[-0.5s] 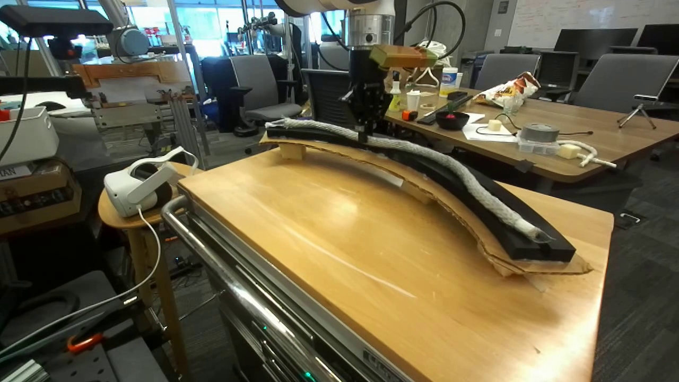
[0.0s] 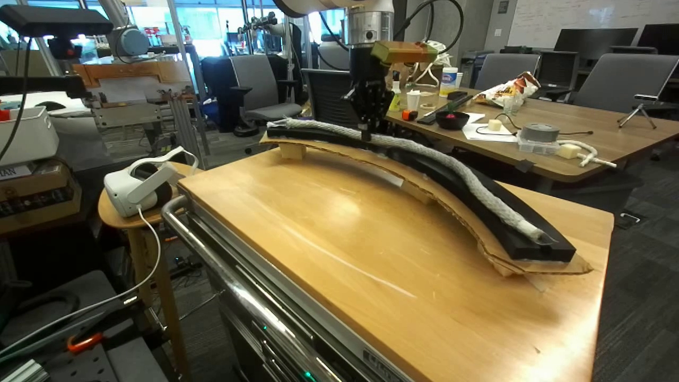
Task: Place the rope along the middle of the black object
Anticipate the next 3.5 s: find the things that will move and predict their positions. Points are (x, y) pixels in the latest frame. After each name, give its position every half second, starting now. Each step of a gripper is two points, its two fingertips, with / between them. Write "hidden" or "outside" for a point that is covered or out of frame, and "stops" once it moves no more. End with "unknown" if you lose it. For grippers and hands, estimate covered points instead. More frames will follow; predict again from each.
gripper: (371, 141)/(367, 142) (374, 141)/(371, 143) (374, 140)/(371, 141) (376, 139)/(373, 141) (378, 139)/(375, 140) (382, 132)/(369, 138) (385, 96)/(360, 104) (372, 52)/(346, 55)

